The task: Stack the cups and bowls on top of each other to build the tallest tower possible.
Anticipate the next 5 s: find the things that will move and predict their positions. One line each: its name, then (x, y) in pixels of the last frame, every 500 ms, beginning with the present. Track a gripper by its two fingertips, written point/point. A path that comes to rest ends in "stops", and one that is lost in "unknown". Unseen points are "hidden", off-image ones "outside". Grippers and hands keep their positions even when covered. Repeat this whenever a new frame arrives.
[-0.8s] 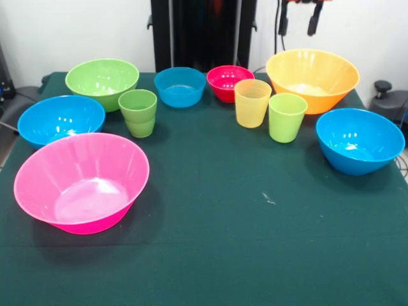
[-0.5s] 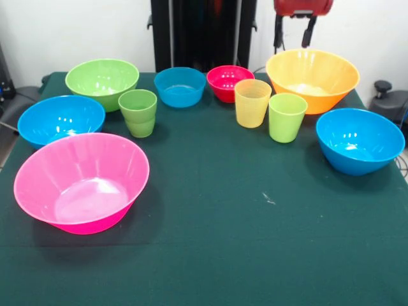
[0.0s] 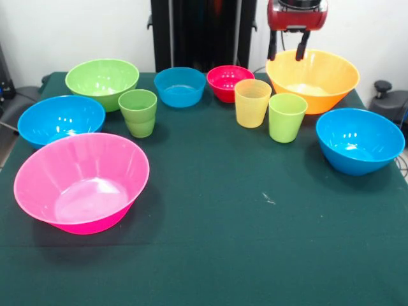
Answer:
gripper: (297, 62)/(276, 62) (292, 64)/(270, 64) (292, 64)/(271, 64) (304, 63)/(283, 63) (317, 65)/(296, 65) (294, 96)/(273, 95) (289, 108)/(268, 107) (289, 115)/(266, 114) (265, 137)/(241, 135) (240, 166)/(215, 165) (224, 177)/(199, 177)

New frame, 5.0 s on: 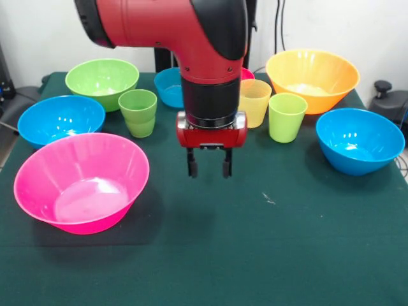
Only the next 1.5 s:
gripper: (224, 177)/(199, 177) (212, 141)/(187, 142) (198, 101)/(169, 100) (190, 102)/(160, 102)

